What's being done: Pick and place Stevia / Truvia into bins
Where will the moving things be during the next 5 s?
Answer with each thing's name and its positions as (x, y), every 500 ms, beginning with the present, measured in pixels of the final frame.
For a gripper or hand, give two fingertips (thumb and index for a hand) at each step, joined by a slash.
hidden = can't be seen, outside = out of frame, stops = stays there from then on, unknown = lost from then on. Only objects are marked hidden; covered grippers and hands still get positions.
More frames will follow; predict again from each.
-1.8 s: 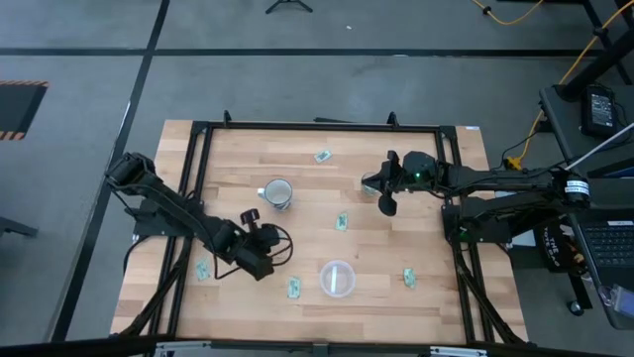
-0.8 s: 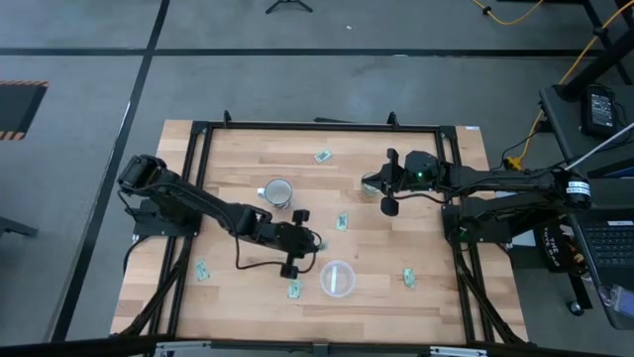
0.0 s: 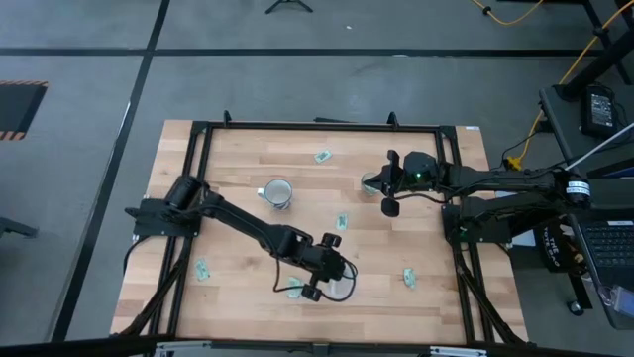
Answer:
robot's left gripper: (338, 275)/(338, 275) (333, 280)/(333, 280) (333, 278)/(333, 279) (333, 275)/(331, 279) (310, 253)/(310, 253) (290, 241)/(290, 241) (278, 223)/(278, 223) (279, 225)/(279, 225) stops
robot's right gripper: (364, 184)/(364, 183) (364, 184)/(364, 183) (364, 184)/(364, 183) (364, 184)/(364, 183) (363, 196)/(363, 195) (359, 206)/(359, 205) (342, 180)/(342, 179) (329, 160)/(330, 158) (321, 157)/(321, 152) (320, 154)/(321, 144) (318, 160)/(319, 149)

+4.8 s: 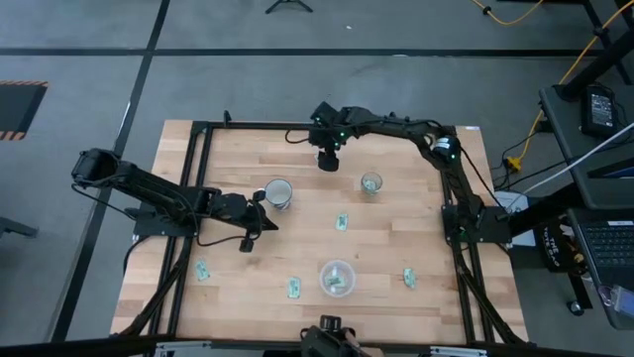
operator's hand: (335, 351)/(348, 335) (333, 351)/(346, 335) (332, 350)/(345, 334) (333, 348)/(347, 332) (330, 345)/(343, 328) (325, 341)/(338, 324) (323, 338)/(335, 320) (323, 337)/(335, 319) (323, 338)/(334, 321) (324, 341)/(337, 324) (325, 346)/(338, 331)

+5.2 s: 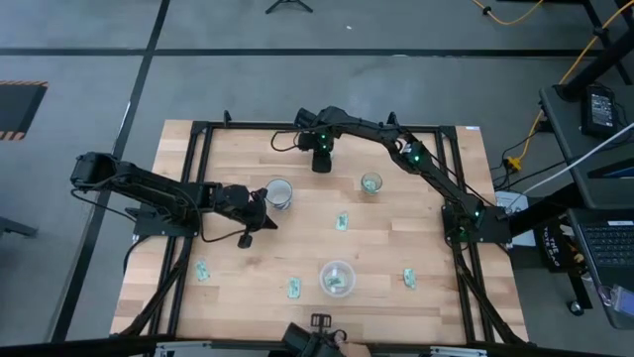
robot's right gripper: (321, 161)/(321, 156) (321, 160)/(321, 157) (321, 161)/(321, 158) (321, 160)/(321, 157) (322, 154)/(322, 154) (326, 157)/(326, 157) (334, 151)/(334, 151) (339, 157)/(339, 157) (352, 163)/(352, 163) (366, 167)/(366, 167) (364, 176)/(364, 176)

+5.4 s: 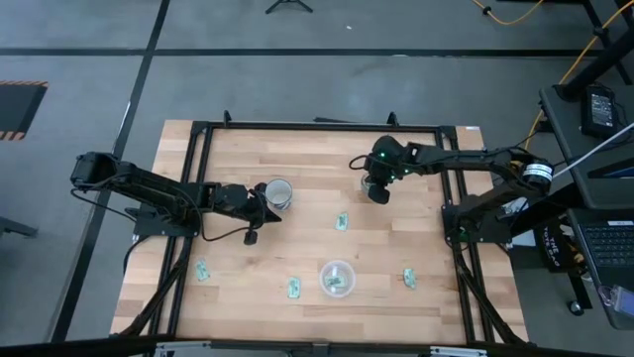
robot's left gripper: (282, 221)/(282, 221) (282, 221)/(282, 221) (282, 221)/(282, 221) (282, 221)/(282, 221) (282, 221)/(282, 221) (283, 220)/(283, 220) (282, 233)/(282, 234) (284, 260)/(284, 260) (294, 282)/(294, 282) (294, 291)/(293, 292) (295, 290)/(292, 300)
robot's right gripper: (365, 181)/(365, 181) (368, 181)/(368, 181) (368, 181)/(368, 180) (366, 181)/(367, 176) (362, 181)/(363, 176) (365, 196)/(365, 195) (359, 209)/(359, 208) (354, 213)/(354, 213) (356, 229)/(356, 229) stops

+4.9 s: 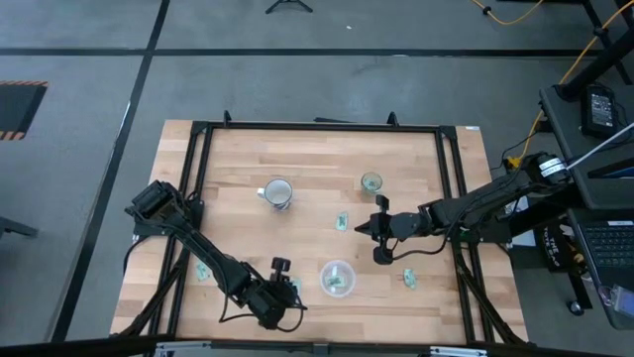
green sweetener packet: (294, 288) (294, 288) hidden hidden hidden hidden hidden (325, 282) (329, 281) (336, 280) (338, 281)
robot's left gripper: (294, 290)/(292, 299) (295, 290)/(293, 301) (295, 286)/(294, 297) (292, 293)/(291, 299) (289, 298)/(289, 299) (284, 286)/(284, 286) (291, 275)/(291, 275) (315, 280)/(315, 281) (334, 277)/(334, 277) (336, 278)/(336, 278) (340, 274)/(337, 278)

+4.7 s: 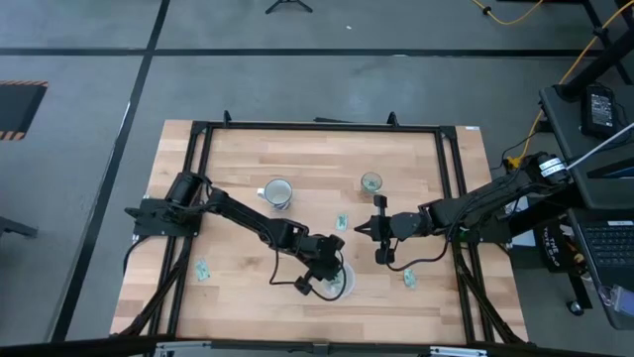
robot's left gripper: (336, 277)/(335, 279) (342, 271)/(338, 276) (327, 262)/(327, 262) (307, 249)/(307, 249) (303, 245)/(303, 245) (302, 240)/(302, 241) (307, 239)/(307, 239) stops
robot's right gripper: (355, 231)/(355, 230) (355, 231)/(355, 230) (355, 231)/(355, 230) (356, 231)/(356, 230) (367, 239)/(367, 238) (387, 259)/(387, 259) (401, 282)/(402, 282) (403, 286)/(405, 284) (404, 289)/(413, 281) stops

